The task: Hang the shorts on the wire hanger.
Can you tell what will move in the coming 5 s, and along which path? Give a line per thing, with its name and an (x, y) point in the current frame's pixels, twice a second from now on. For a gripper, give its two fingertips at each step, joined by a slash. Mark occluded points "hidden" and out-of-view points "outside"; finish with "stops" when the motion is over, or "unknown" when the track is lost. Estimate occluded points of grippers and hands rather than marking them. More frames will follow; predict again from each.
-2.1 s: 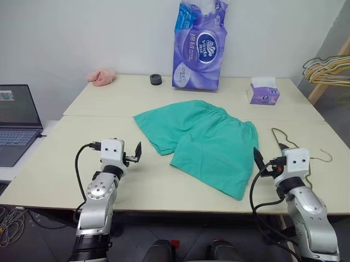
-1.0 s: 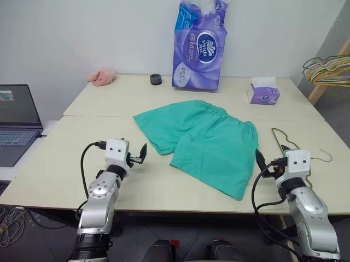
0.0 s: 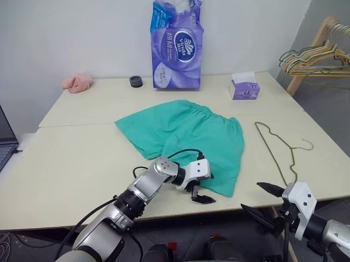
green shorts: (189, 141) (184, 140) (178, 139) (171, 138) (168, 138) (171, 138) (179, 145) (190, 167) (189, 176) stops
olive wire hanger: (282, 150) (285, 151) (287, 152) (288, 152) (287, 152) (289, 152) (288, 152) (285, 151) (288, 152) stops
left gripper: (214, 177)/(216, 201) (195, 173)/(197, 190) (171, 168)/(173, 176) (149, 166)/(150, 168) (145, 164)/(146, 166) (145, 167)/(146, 169) (149, 177)/(151, 180) (145, 204)/(146, 207) (141, 225)/(141, 229) (154, 193)/(157, 204) (169, 164)/(174, 182)
right gripper: (241, 204)/(256, 183) (240, 192)/(254, 171) (240, 177)/(252, 156) (232, 165)/(238, 142) (212, 152)/(215, 135) (219, 145)/(219, 143) (232, 157)/(232, 155) (242, 194)/(242, 191) (241, 205)/(241, 202) (237, 186)/(241, 169) (242, 167)/(253, 144)

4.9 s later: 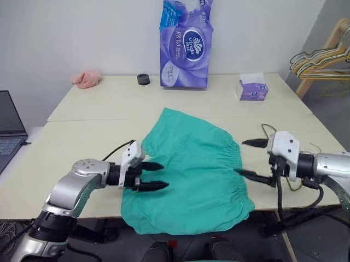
olive wire hanger: (289, 152) (288, 152) (281, 148) (282, 152) (280, 148) (250, 141) (221, 133) (208, 131) (202, 131) (202, 129) (202, 153)
left gripper: (164, 167)/(170, 185) (189, 153)/(192, 172) (196, 156)/(199, 176) (194, 142)/(198, 162) (183, 122)/(193, 142) (177, 127)/(186, 145) (172, 131)/(179, 148) (175, 144)/(180, 158) (178, 154)/(179, 157) (179, 153)/(180, 156) (173, 164)/(173, 167)
right gripper: (234, 170)/(242, 142) (275, 158)/(300, 151) (285, 159)/(306, 154) (294, 161)/(306, 158) (301, 156)/(304, 155) (269, 143)/(271, 141) (238, 130)/(238, 127) (224, 126)/(225, 124) (219, 126)/(220, 123) (217, 150)/(219, 130) (238, 166)/(244, 142)

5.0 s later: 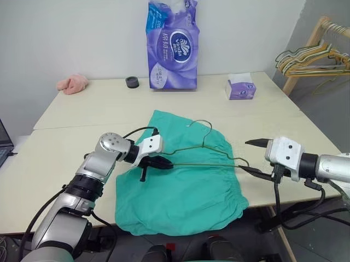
olive wire hanger: (202, 153) (209, 158) (211, 159) (210, 156) (244, 154) (282, 182) (273, 183) (263, 181) (253, 170) (244, 158) (237, 145)
left gripper: (173, 164)/(173, 167) (178, 165)/(178, 168) (180, 165)/(180, 168) (184, 157)/(184, 167) (162, 126)/(169, 138) (176, 154)/(178, 168) (177, 151)/(179, 165) (176, 149)/(179, 163) (173, 140)/(177, 154) (168, 129)/(174, 141) (168, 119)/(174, 133)
right gripper: (238, 166)/(244, 142) (227, 175)/(233, 156) (228, 176)/(230, 170) (228, 177)/(229, 175) (256, 185)/(257, 182) (284, 222)/(286, 219) (273, 223)/(274, 221) (261, 224)/(263, 221) (253, 210)/(254, 208) (245, 192)/(247, 190) (241, 177)/(242, 174)

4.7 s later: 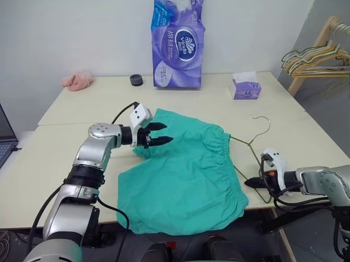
green shorts: (183, 176) (181, 174) (179, 173) (177, 173) (175, 176) (175, 177) (175, 178) (173, 178) (173, 179) (175, 178) (192, 177)
olive wire hanger: (241, 151) (235, 141) (229, 131) (219, 128) (209, 136) (210, 139) (211, 135) (208, 131) (205, 131) stops
left gripper: (167, 127)/(173, 139) (168, 113)/(175, 129) (169, 100)/(176, 119) (173, 99)/(178, 122) (179, 116)/(179, 139) (181, 133)/(182, 146) (181, 143)/(182, 145) (177, 142)/(178, 144) (174, 142)/(175, 145) (172, 143)/(173, 145) (172, 147)/(173, 149)
right gripper: (244, 183)/(245, 181) (239, 172)/(240, 170) (234, 161)/(235, 159) (228, 155)/(229, 153) (224, 158)/(225, 156) (226, 160)/(228, 155) (246, 165)/(251, 151) (252, 177)/(265, 162) (220, 185)/(233, 181) (222, 182)/(224, 180) (242, 170)/(243, 168)

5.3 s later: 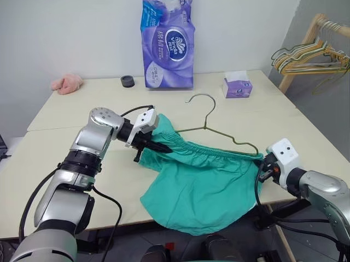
green shorts: (201, 177) (201, 178) (208, 172) (211, 169) stops
olive wire hanger: (205, 135) (200, 142) (203, 144) (208, 144) (211, 146) (211, 147) (211, 147) (209, 143) (210, 141) (211, 142) (213, 143)
left gripper: (171, 150)/(172, 152) (167, 153)/(168, 155) (173, 151)/(174, 153) (177, 151)/(178, 153) (179, 154)/(179, 157) (179, 155)/(180, 157) (179, 155)/(180, 159) (175, 144)/(177, 155) (162, 133)/(167, 146) (162, 135)/(166, 143) (163, 136)/(165, 141)
right gripper: (253, 162)/(254, 160) (253, 162)/(254, 160) (243, 144)/(244, 141) (230, 152)/(235, 138) (246, 166)/(252, 143) (240, 167)/(242, 148) (237, 160)/(237, 155) (236, 156)/(237, 154) (240, 156)/(240, 154) (240, 160)/(241, 158) (241, 163)/(242, 161)

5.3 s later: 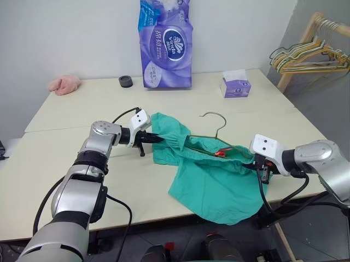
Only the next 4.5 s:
green shorts: (211, 169) (211, 169) (212, 169) (219, 169) (225, 169) (271, 161) (317, 148) (333, 153) (336, 156) (338, 157)
olive wire hanger: (213, 144) (212, 143) (216, 141) (232, 133) (249, 124) (321, 118) hidden hidden hidden hidden
left gripper: (163, 138)/(164, 140) (163, 135)/(164, 139) (167, 131)/(170, 140) (179, 123)/(183, 138) (191, 115)/(197, 135) (243, 108)/(252, 134) (286, 90)/(297, 123) (306, 82)/(318, 120) (326, 78)/(335, 118) (330, 74)/(339, 114)
right gripper: (242, 165)/(243, 163) (241, 165)/(242, 163) (243, 165)/(244, 163) (251, 168)/(253, 166) (260, 170)/(261, 169) (306, 165)/(308, 163) outside outside outside outside

